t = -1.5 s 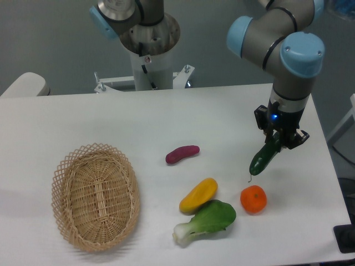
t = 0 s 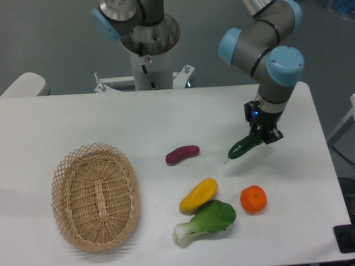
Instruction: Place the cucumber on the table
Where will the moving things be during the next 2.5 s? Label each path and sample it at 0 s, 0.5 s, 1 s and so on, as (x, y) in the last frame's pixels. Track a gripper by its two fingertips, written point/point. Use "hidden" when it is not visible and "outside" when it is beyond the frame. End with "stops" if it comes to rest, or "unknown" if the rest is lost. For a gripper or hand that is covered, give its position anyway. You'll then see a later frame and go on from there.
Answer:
green cucumber: (247, 144) (232, 145) (225, 149) (226, 152) stops
gripper: (258, 140)/(255, 136) (242, 141)/(239, 138) (229, 147)/(227, 143) (245, 155)/(231, 132) (273, 148)/(249, 129) (304, 131)/(275, 115)

